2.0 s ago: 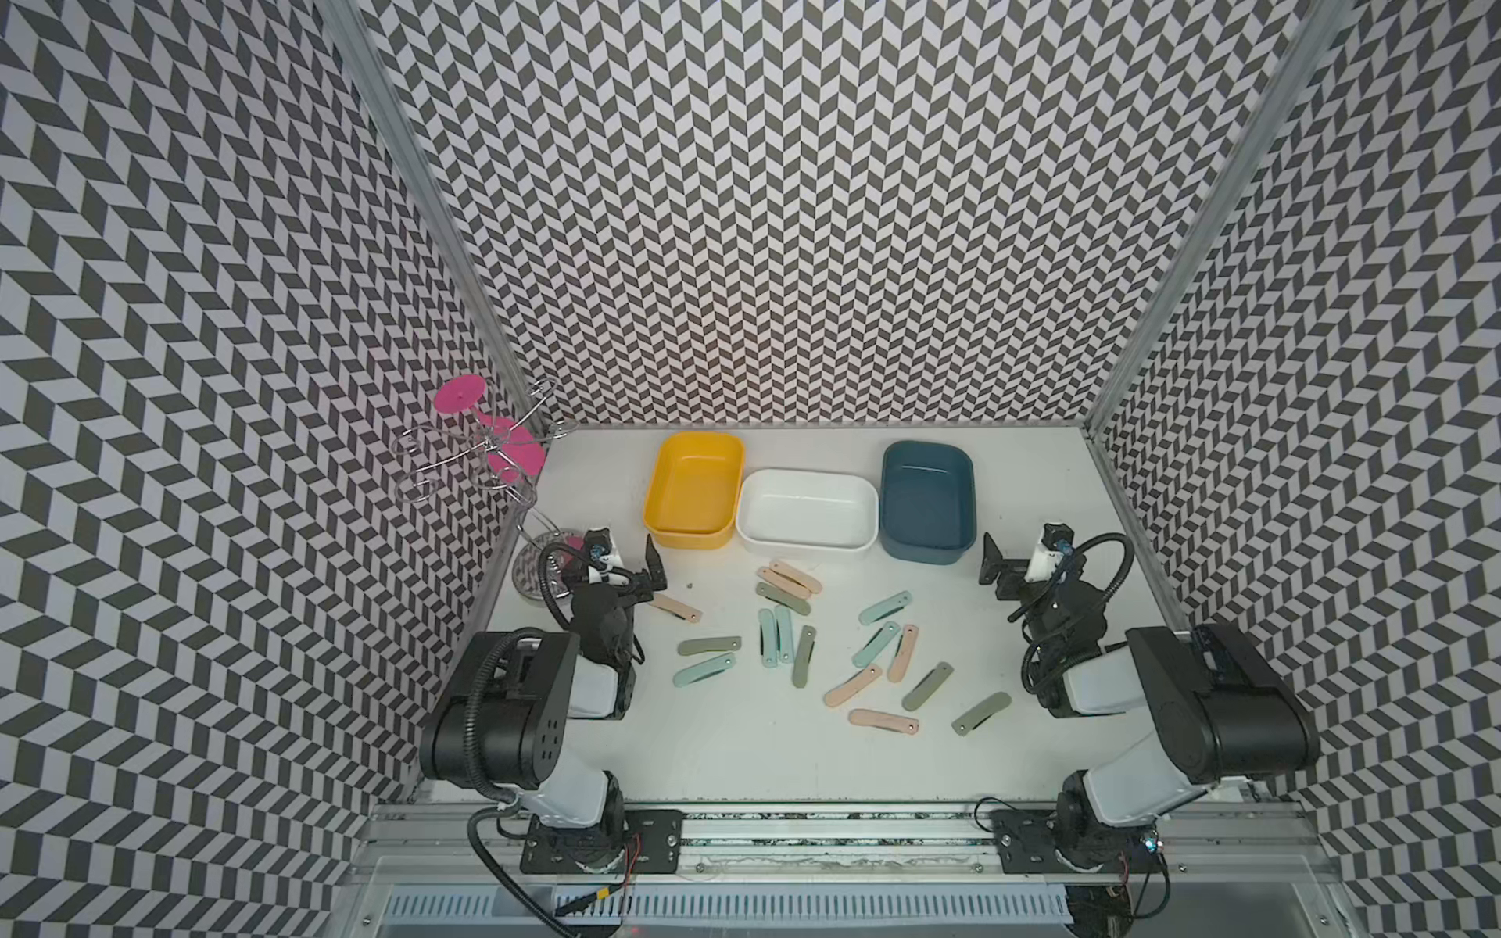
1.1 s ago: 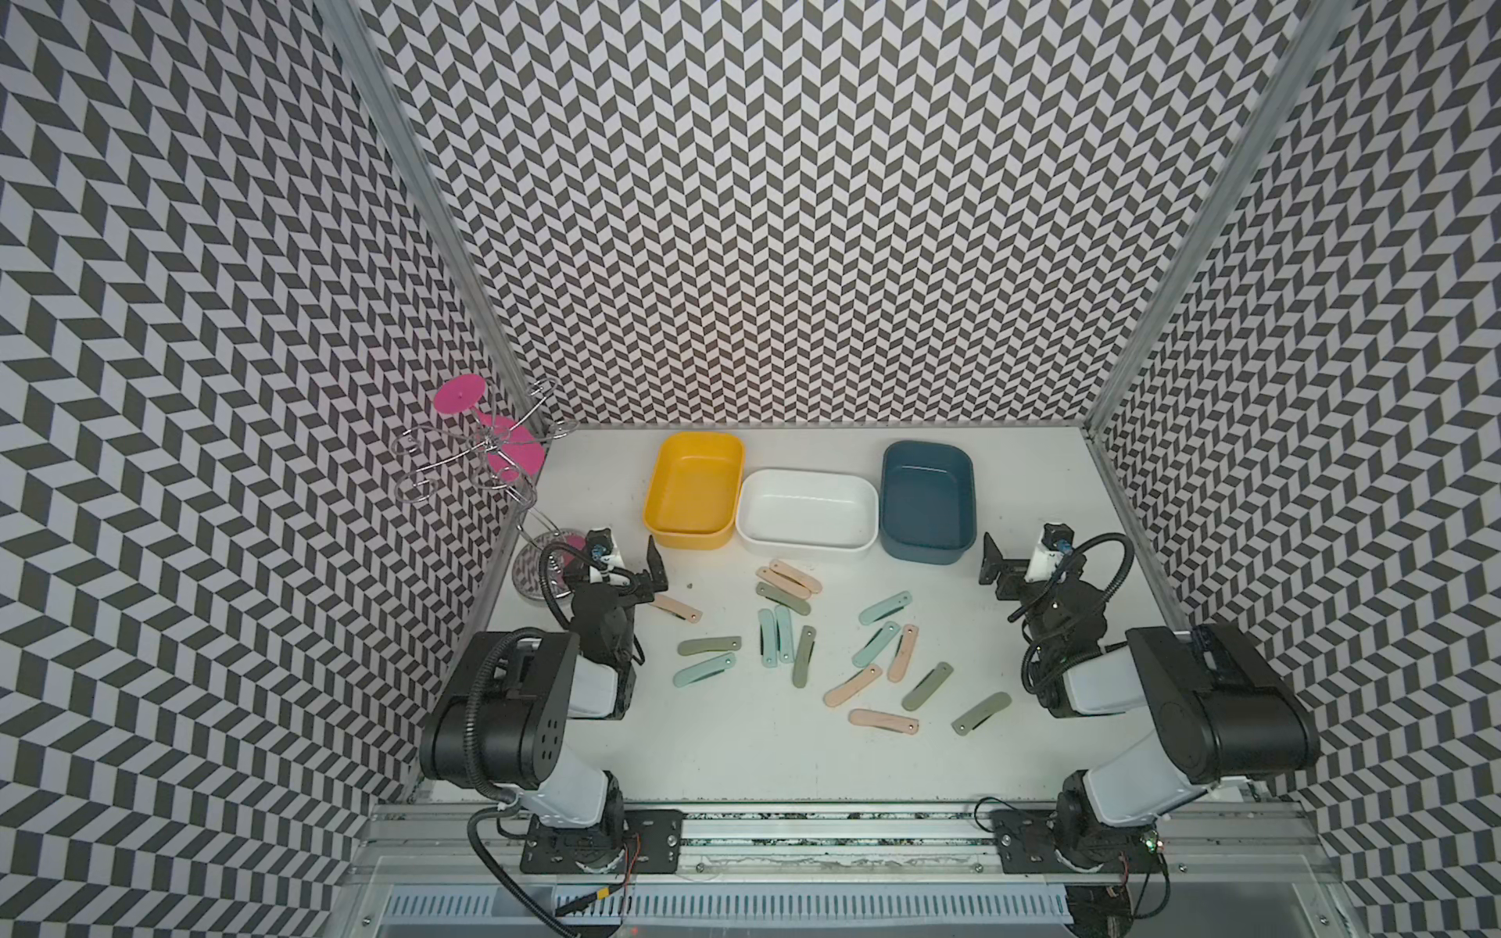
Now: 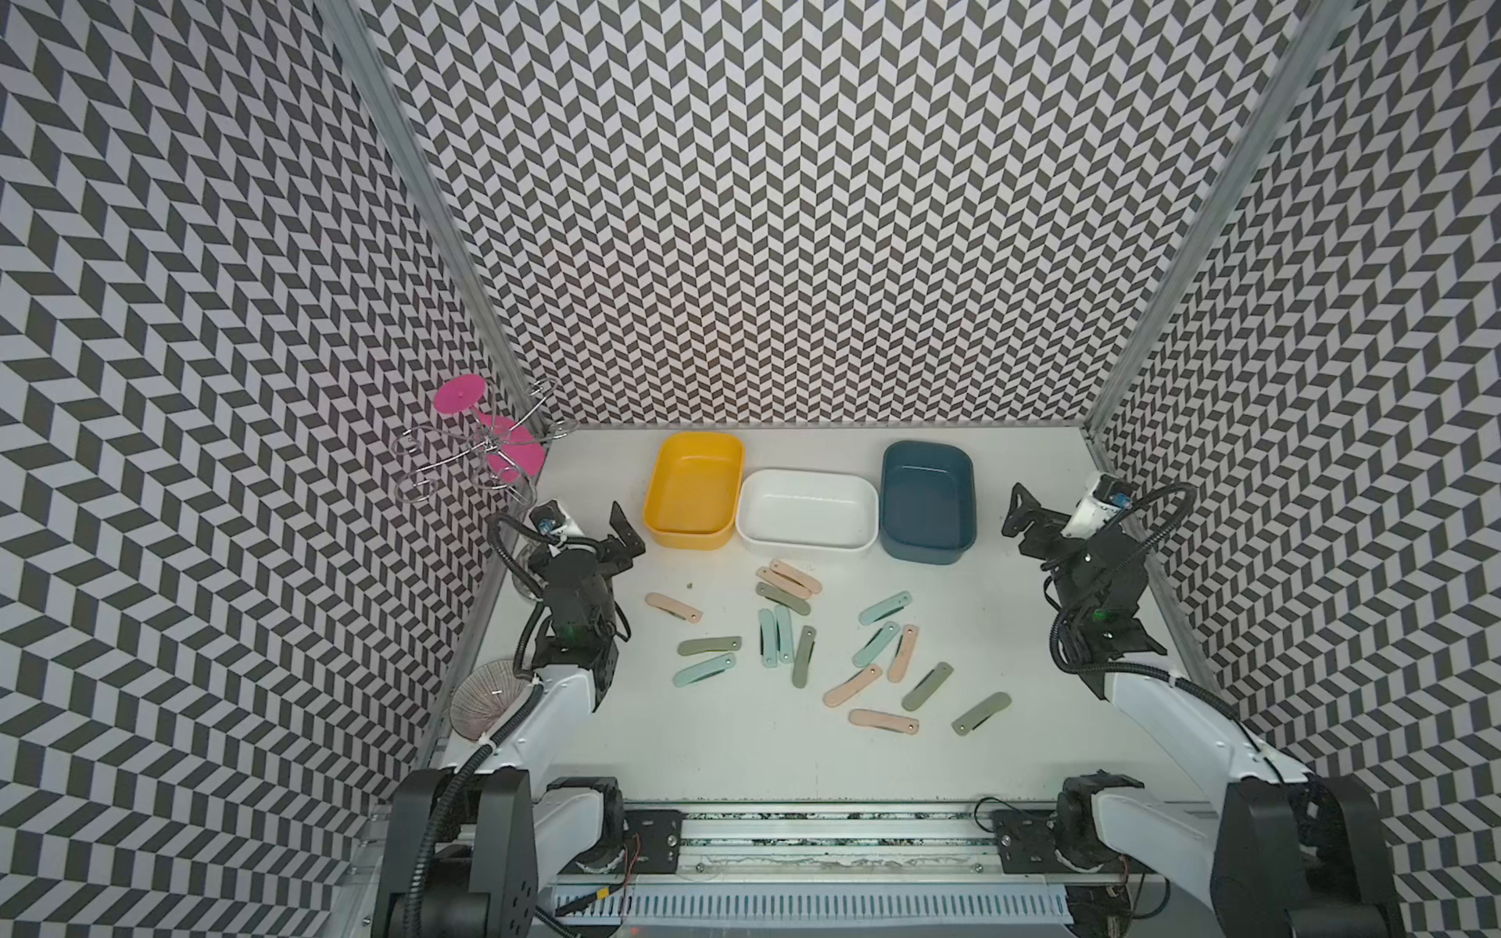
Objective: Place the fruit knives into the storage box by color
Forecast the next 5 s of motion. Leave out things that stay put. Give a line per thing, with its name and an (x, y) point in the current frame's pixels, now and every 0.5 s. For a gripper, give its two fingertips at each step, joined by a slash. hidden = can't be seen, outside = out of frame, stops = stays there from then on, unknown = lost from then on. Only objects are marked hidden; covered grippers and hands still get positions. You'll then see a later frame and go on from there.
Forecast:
dark blue storage box: (926, 502) (926, 502) (926, 502) (926, 502) (926, 502) (948, 512) (960, 524) (961, 525) (971, 528) (983, 531) (994, 534)
left gripper: (554, 504)/(617, 499) (602, 496)/(646, 471) (701, 514)/(725, 507) (741, 539)/(753, 528) (760, 528)/(769, 518) (770, 530)/(779, 520) (773, 531)/(782, 521) stops
right gripper: (1016, 481)/(1081, 492) (1015, 460)/(1066, 487) (938, 507)/(973, 507) (922, 499)/(947, 495) (947, 497)/(966, 499) (983, 540)/(994, 539) (997, 540)/(1008, 538) (987, 510)/(1003, 510) (997, 517)/(1013, 519) (1013, 534)/(1028, 537) (1029, 550)/(1043, 555)

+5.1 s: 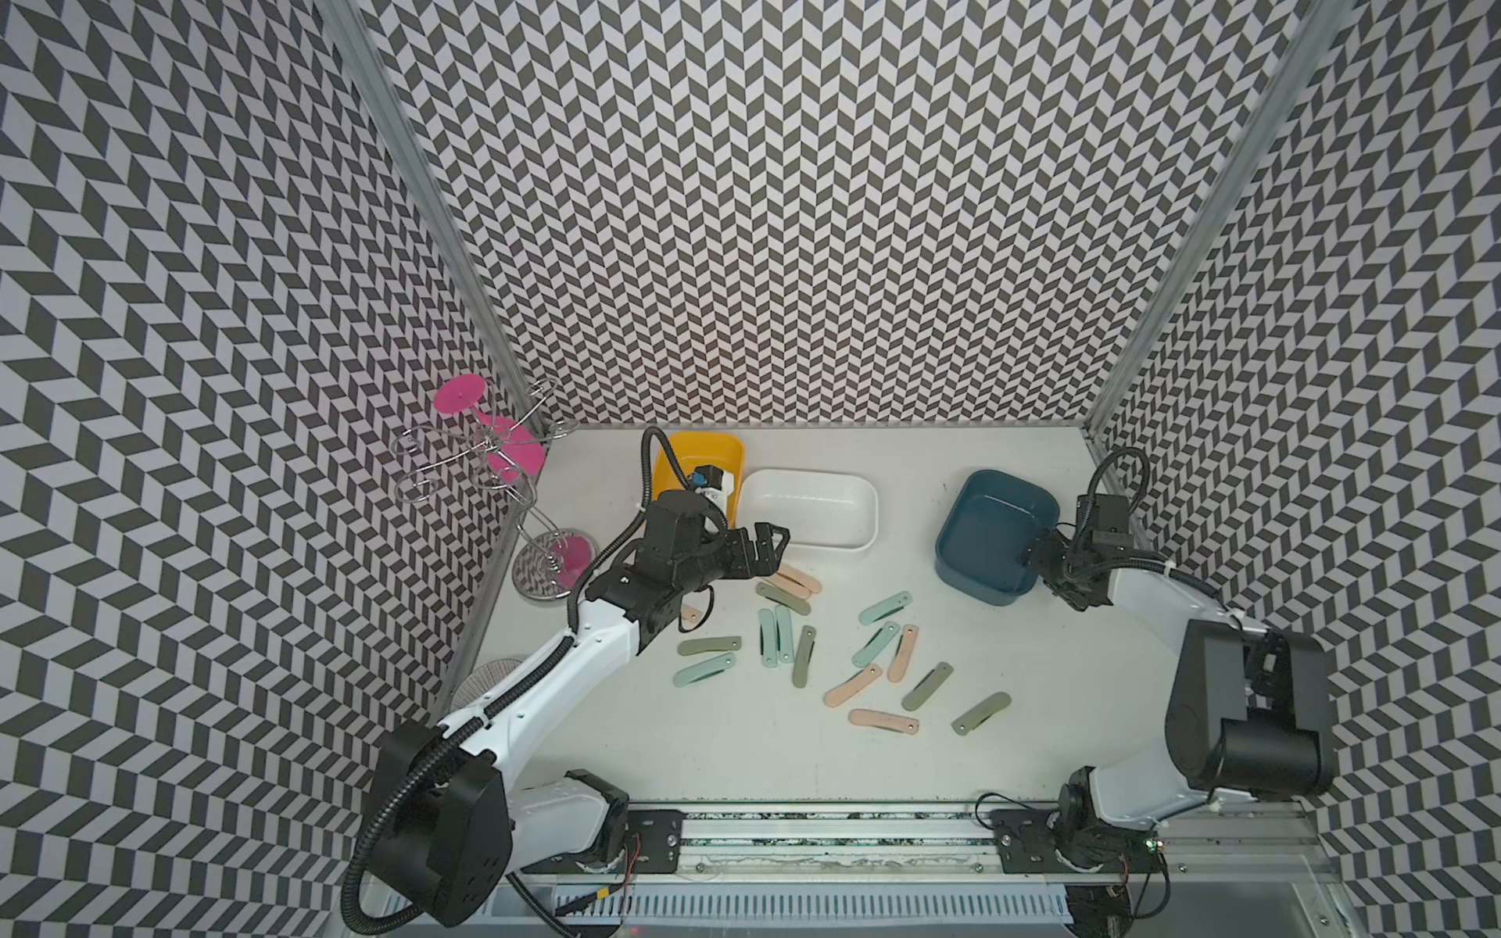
dark blue storage box: (997, 535) (981, 524) (971, 518) (973, 521) (986, 532) (993, 539) (973, 536) (957, 529) stops
right gripper: (1032, 553)/(1046, 558) (941, 540)/(965, 550) (918, 502)/(942, 510) (952, 473)/(975, 479) (968, 521)/(997, 534) (946, 533)/(975, 544) (905, 511)/(929, 518) (895, 504)/(919, 510) (886, 563)/(910, 574) (852, 702)/(873, 728) (859, 720)/(880, 751)

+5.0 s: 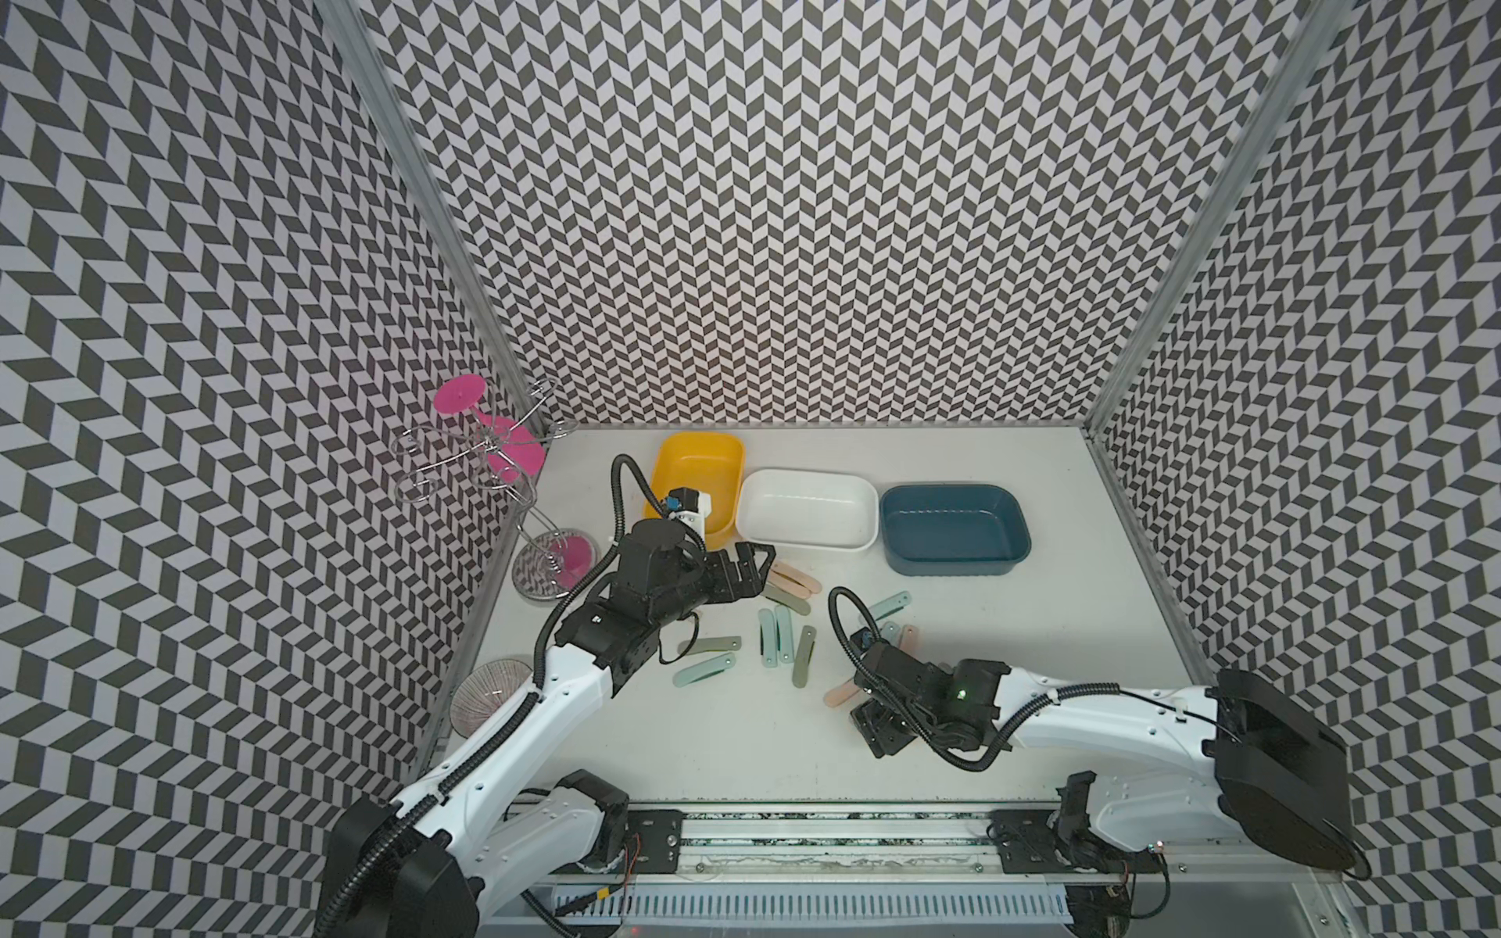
pink fruit knife: hidden hidden hidden (886, 720) (888, 706) (901, 622) (907, 572) (912, 522) (905, 532) stops
left gripper: (767, 556)/(776, 546) (769, 556)/(779, 546) (771, 554)/(780, 545) (772, 553)/(781, 544) (772, 553)/(782, 544) (780, 552)/(789, 543) (808, 540)/(817, 532) (835, 528)/(845, 521) (843, 532)/(852, 525) stops
right gripper: (858, 720)/(879, 750) (863, 725)/(882, 753) (861, 723)/(878, 742) (873, 719)/(887, 712) (879, 704)/(893, 698) (892, 626)/(908, 621) (898, 569)/(914, 566) (905, 513)/(919, 510) (901, 520)/(915, 517) (893, 516)/(912, 515) (884, 514)/(914, 517)

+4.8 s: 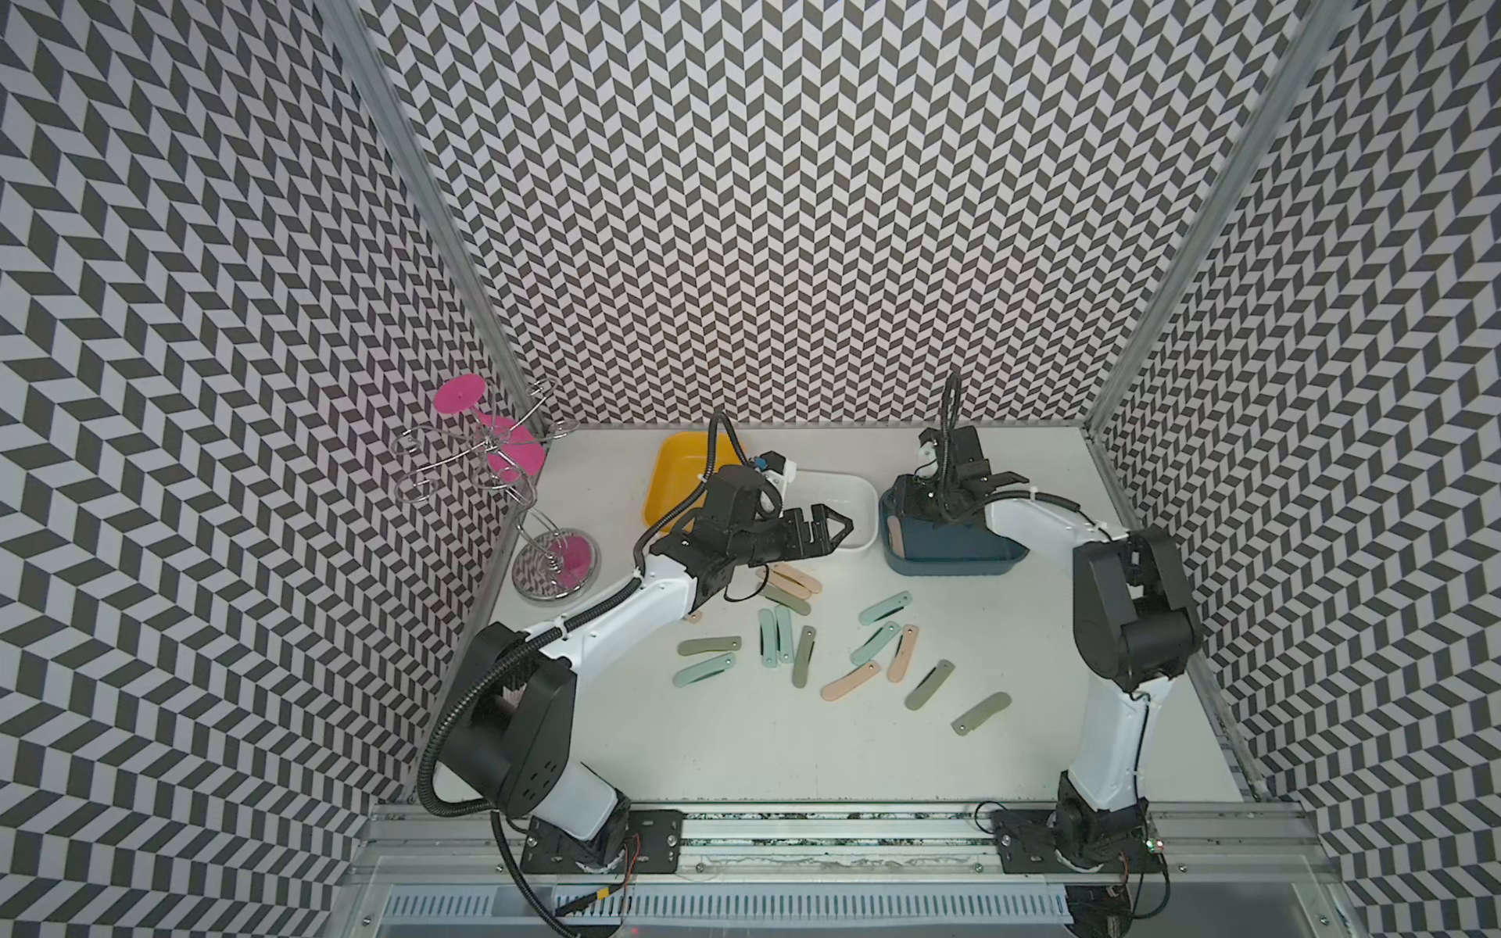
pink fruit knife: (903, 652) (903, 652) (903, 652) (903, 652) (903, 652) hidden hidden (931, 579) (941, 502) (929, 510) (916, 525)
left gripper: (847, 528)/(856, 521) (840, 556)/(849, 549) (821, 579)/(830, 570) (825, 579)/(835, 571) (830, 578)/(839, 571) (835, 575)/(845, 568) (845, 566)/(855, 559) (858, 550)/(867, 543) stops
right gripper: (886, 502)/(917, 504) (879, 539)/(908, 544) (886, 638)/(917, 643) (886, 652)/(914, 657) (888, 661)/(910, 665) (897, 658)/(912, 660) (911, 642)/(926, 642) (924, 591)/(941, 589) (933, 516)/(950, 514) (922, 519)/(936, 517) (910, 529)/(924, 527)

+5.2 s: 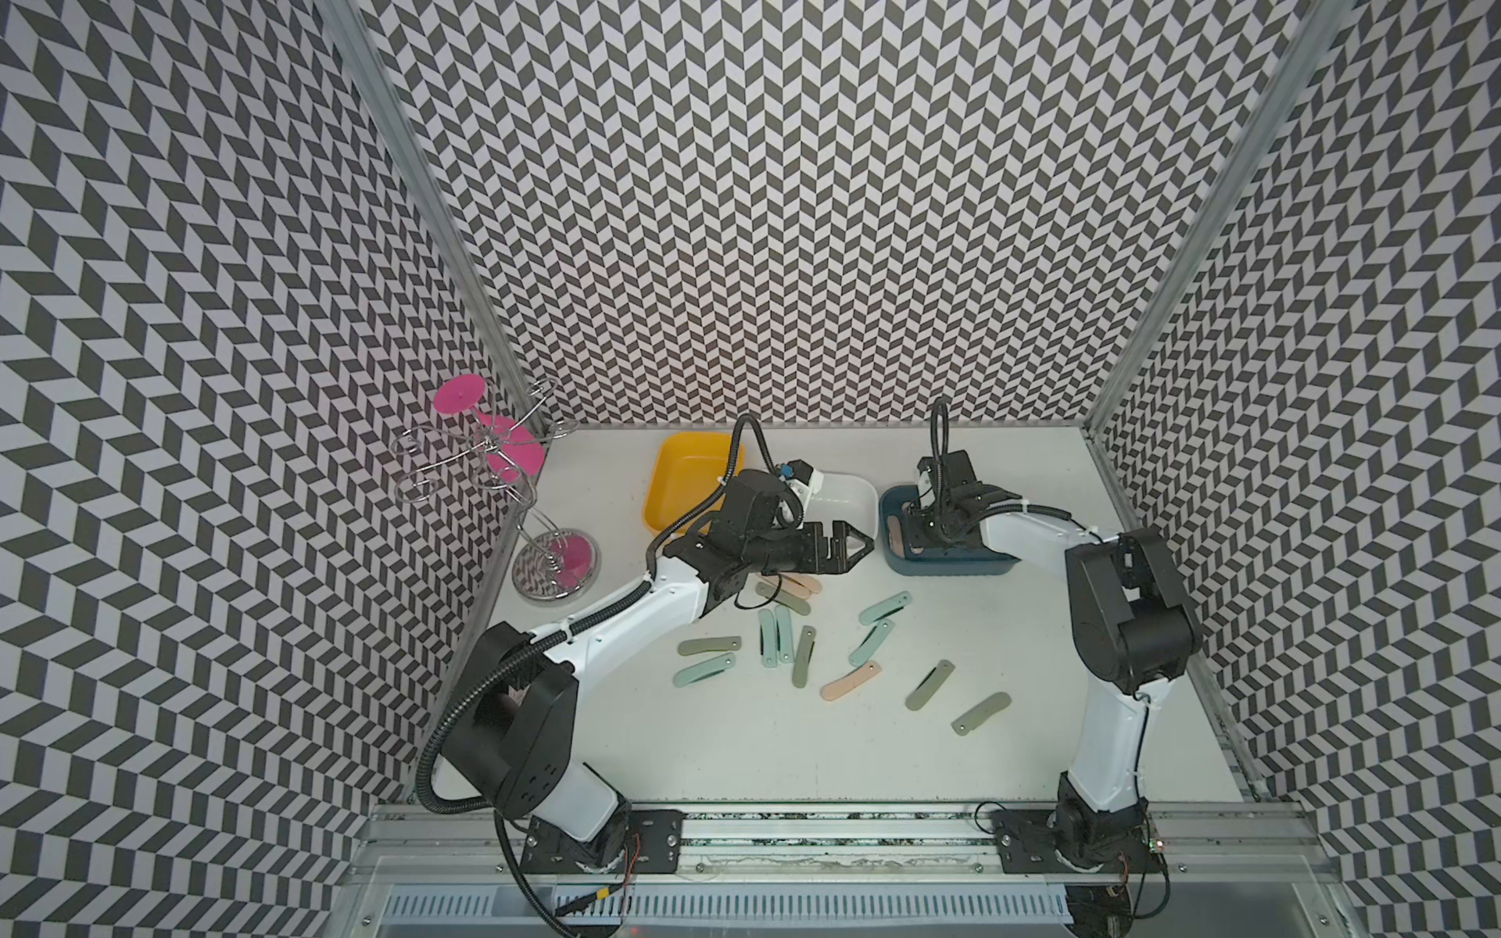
left gripper: (868, 549)/(877, 542) (868, 550)/(877, 542) (868, 550)/(877, 543) (868, 551)/(877, 544) (845, 578)/(855, 571) (824, 600)/(833, 593) stops
right gripper: (905, 535)/(919, 532) (907, 532)/(923, 529) (908, 528)/(926, 526) (910, 525)/(929, 523) (898, 551)/(921, 555) (855, 647)/(878, 664) (836, 679)/(859, 700) (826, 671)/(856, 687) (835, 680)/(856, 685) (833, 682)/(849, 687) (829, 688)/(845, 691)

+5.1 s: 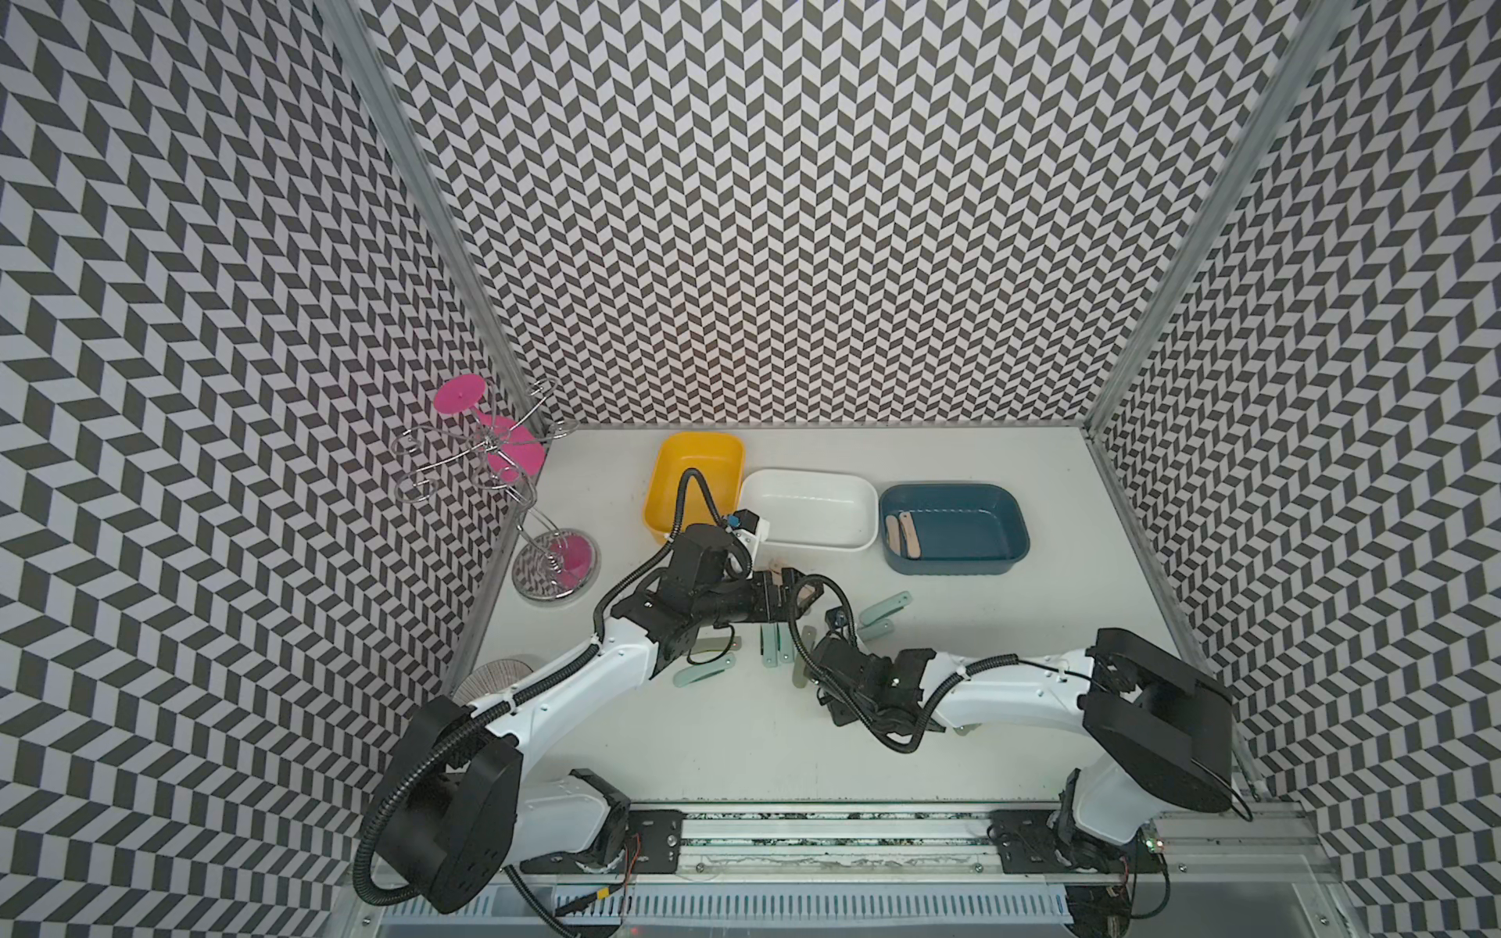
pink fruit knife: (835, 682) (854, 687) (889, 624) (939, 531) (951, 493) (939, 507) (929, 530) stops
left gripper: (816, 591)/(826, 584) (816, 589)/(826, 582) (823, 573)/(832, 566) (845, 548)/(855, 541) (867, 533)/(876, 526) (873, 530)/(882, 523) (873, 530)/(882, 523) (872, 528)/(881, 521) (863, 539)/(872, 532) (821, 575)/(831, 568) (765, 579)/(774, 570)
right gripper: (828, 689)/(844, 692) (847, 699)/(863, 699) (882, 641)/(898, 639) (932, 549)/(948, 546) (944, 504)/(960, 502) (932, 512)/(947, 509) (922, 532)/(936, 530) (924, 532)/(942, 530) (921, 522)/(945, 523) (881, 528)/(906, 535) (797, 577)/(818, 598)

